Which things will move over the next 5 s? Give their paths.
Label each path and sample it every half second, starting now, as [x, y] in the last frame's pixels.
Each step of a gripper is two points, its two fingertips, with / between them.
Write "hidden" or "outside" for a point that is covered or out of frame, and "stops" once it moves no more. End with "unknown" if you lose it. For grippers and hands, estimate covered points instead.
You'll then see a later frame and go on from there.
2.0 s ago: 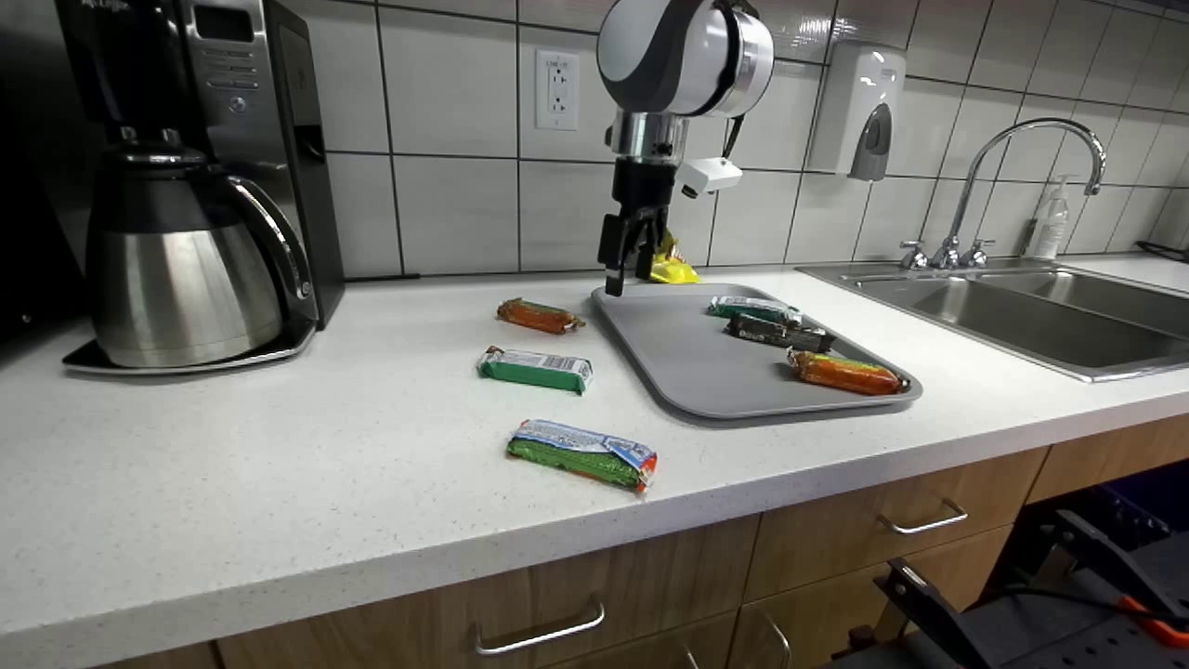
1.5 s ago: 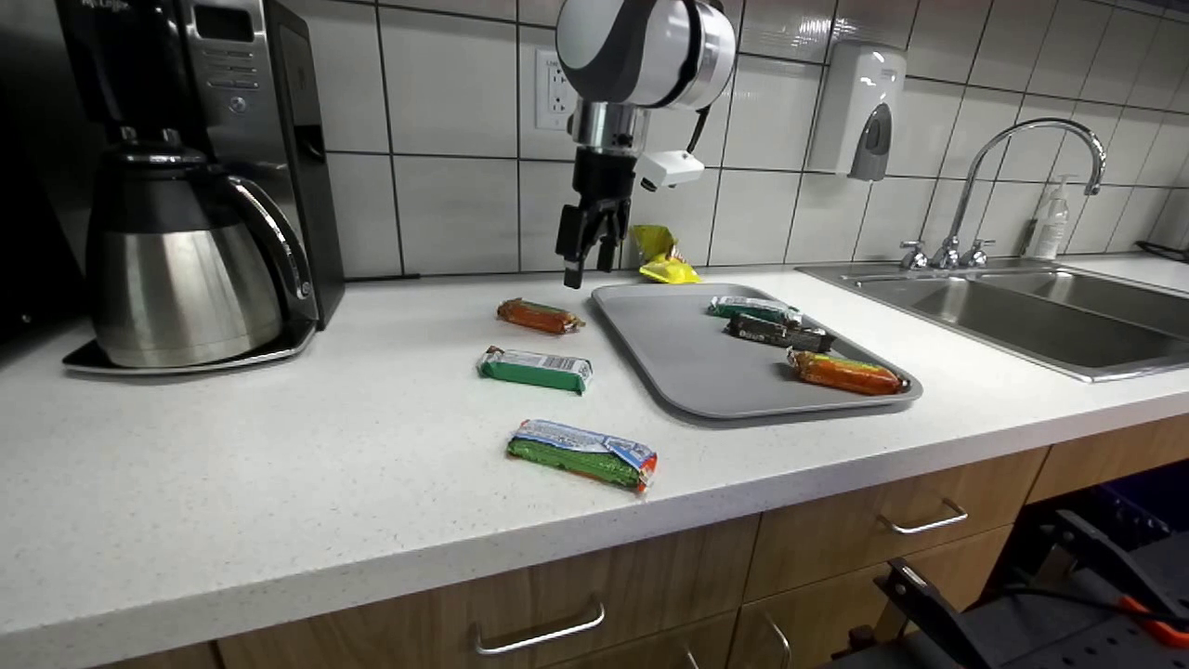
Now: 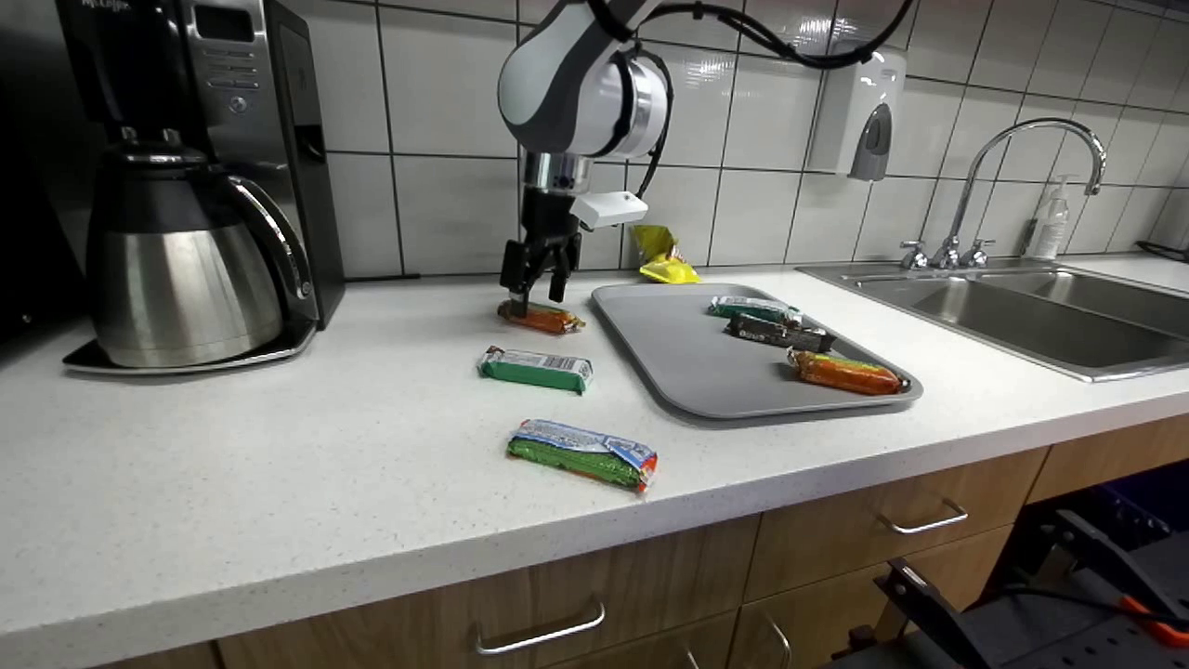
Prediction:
orange snack bar: [539, 316] [539, 316] [539, 316] [540, 316] [542, 314] [546, 311] [559, 289] [594, 277] [620, 284] [643, 295] [658, 307]
gripper: [552, 301]/[520, 317] [559, 297]/[528, 314] [562, 302]/[531, 319] [557, 309]/[532, 324] [551, 315]/[537, 323] [556, 313]/[541, 321] [569, 291]/[555, 298] [603, 278]/[590, 284] [635, 280]/[622, 286] [654, 298]/[641, 304] [668, 305]/[654, 311]

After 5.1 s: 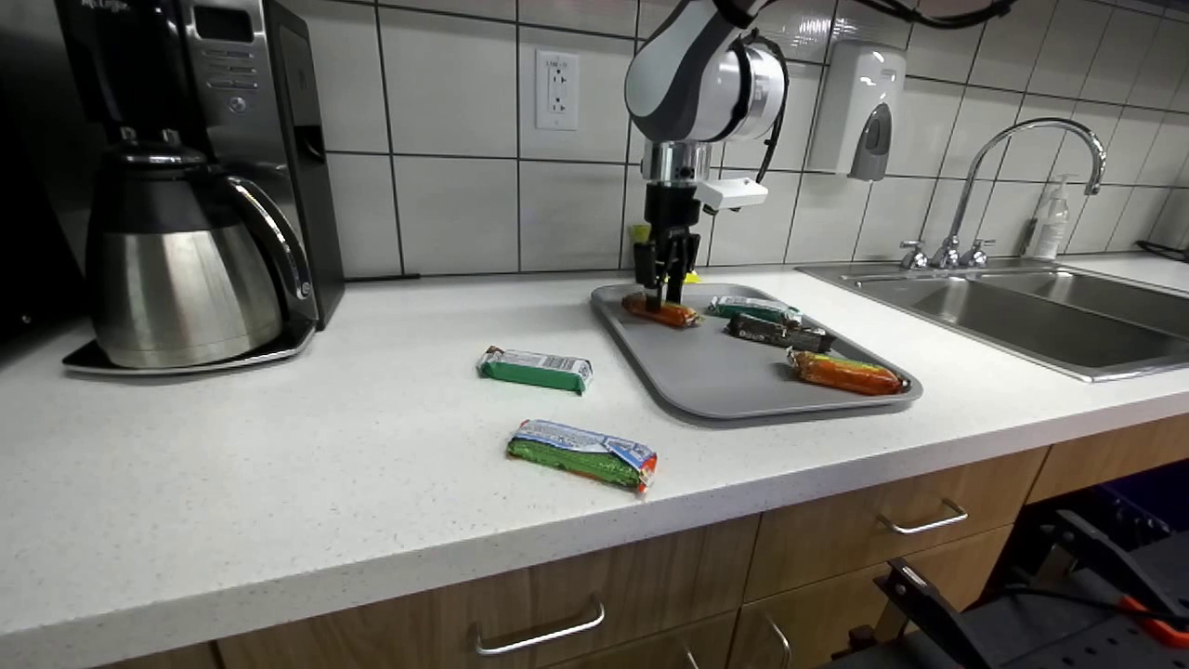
gripper: [671, 303]/[654, 312] [682, 289]/[655, 303] [684, 288]/[658, 303] [684, 289]/[658, 303] [677, 291]/[651, 305] [658, 283]/[633, 298] [628, 289]/[606, 308] [597, 300]/[579, 322] [575, 307]/[565, 333] [556, 315]/[547, 344] [548, 334]/[538, 365]

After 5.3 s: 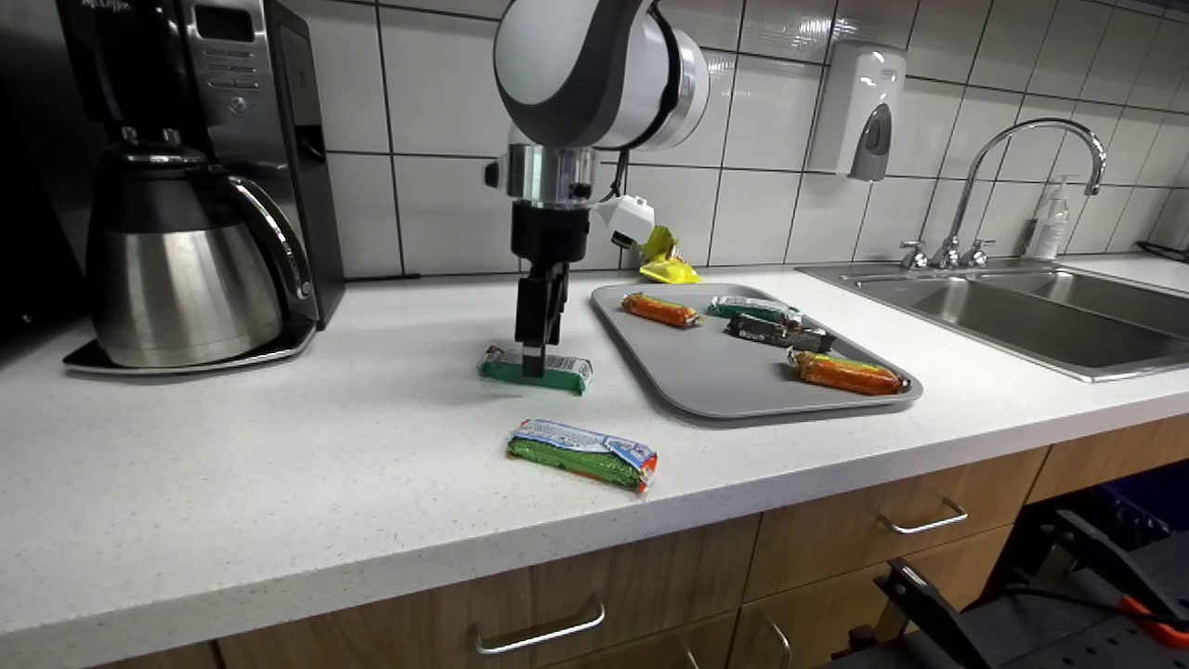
green and white snack bar: [535, 370] [535, 370] [537, 367] [539, 364] [545, 353] [562, 330] [593, 312] [613, 312] [633, 312] [653, 313] [662, 321]
gripper: [546, 343]/[536, 375] [543, 350]/[530, 382] [539, 361]/[530, 381] [538, 363]/[530, 377] [542, 353]/[535, 367] [561, 326]/[554, 340] [592, 310]/[585, 323] [623, 301]/[614, 312] [642, 299]/[632, 310] [653, 310]/[644, 322] [661, 320]/[652, 331]

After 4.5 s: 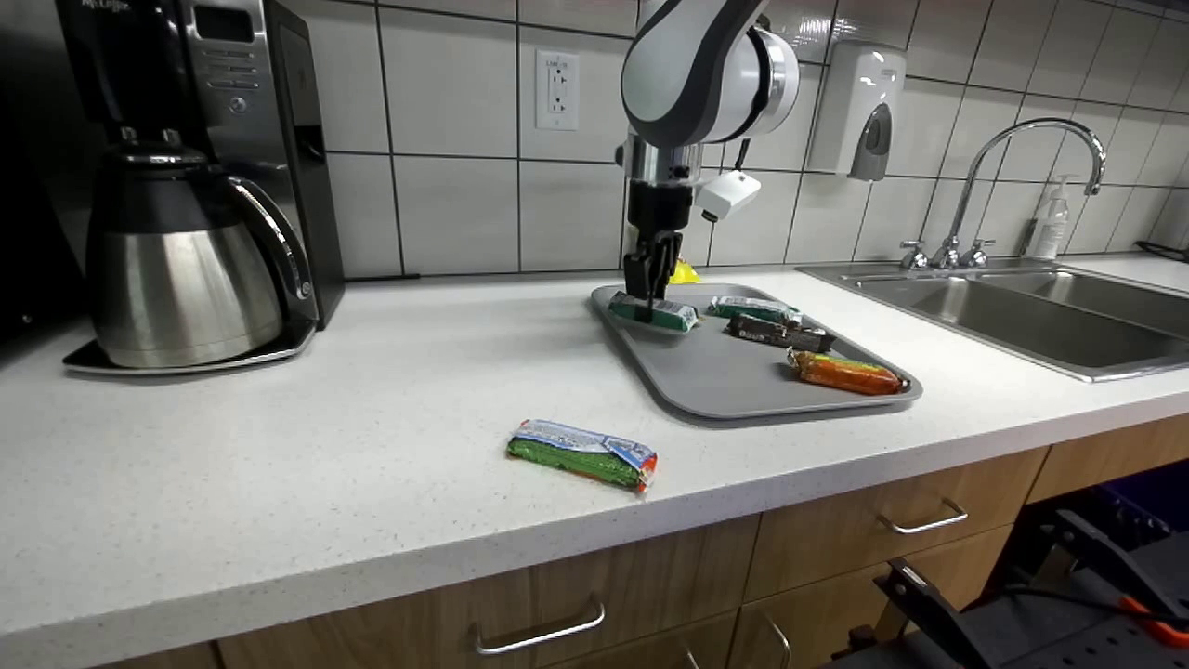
green and white snack bar: [652, 312] [661, 320] [668, 329] stops
gripper: [652, 309]/[643, 321] [660, 319]/[651, 331] [671, 318]/[660, 333] [678, 311]/[661, 333] [678, 311]/[661, 333] [679, 311]/[661, 333] [670, 306]/[651, 331] [635, 296]/[617, 323] [617, 303]/[603, 334] [622, 313]/[607, 347] [620, 332]/[602, 367]

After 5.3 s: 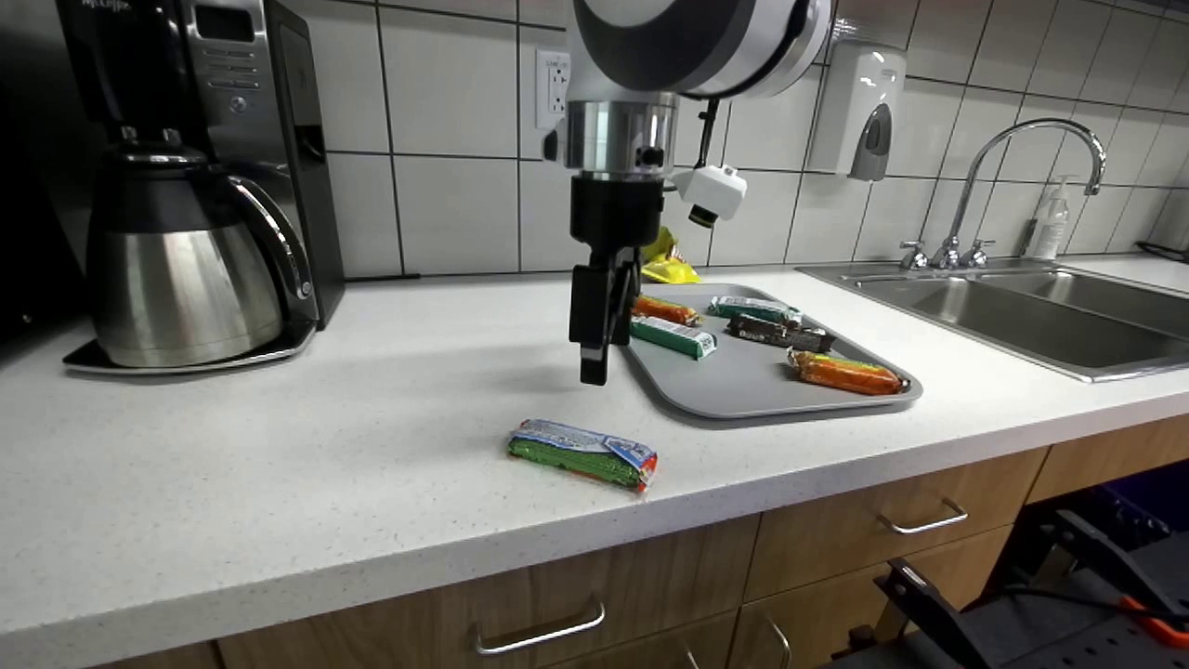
green, blue and red snack bar: [582, 453] [582, 453] [582, 453] [582, 453] [582, 453] [582, 453] [582, 453] [583, 452] [582, 450] [580, 429] [591, 386]
gripper: [614, 343]/[596, 380] [602, 360]/[587, 403] [595, 376]/[580, 420] [594, 392]/[579, 439] [598, 403]/[586, 453] [598, 416]/[585, 468] [599, 426]/[587, 479] [593, 442]/[585, 475] [591, 443]/[585, 468] [589, 426]/[583, 451] [590, 373]/[584, 395]

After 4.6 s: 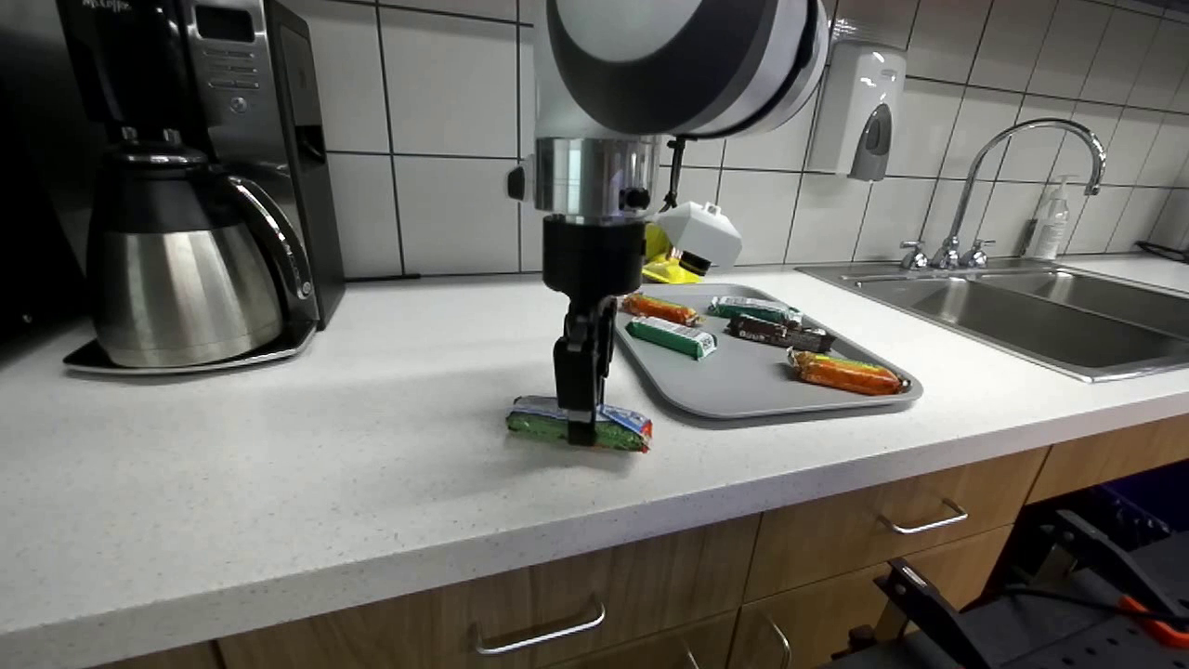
green, blue and red snack bar: [580, 424] [594, 376] [613, 344] [642, 336] [676, 336] [709, 347] [725, 356] [724, 372] stops
gripper: [587, 417]/[582, 441] [594, 364]/[588, 384] [621, 333]/[612, 351] [647, 323]/[635, 339] [682, 332]/[669, 347] [715, 340]/[700, 355] [730, 350]/[715, 365] [732, 362]/[716, 376] [736, 351]/[706, 378] [733, 313]/[698, 344] [740, 282]/[701, 311]

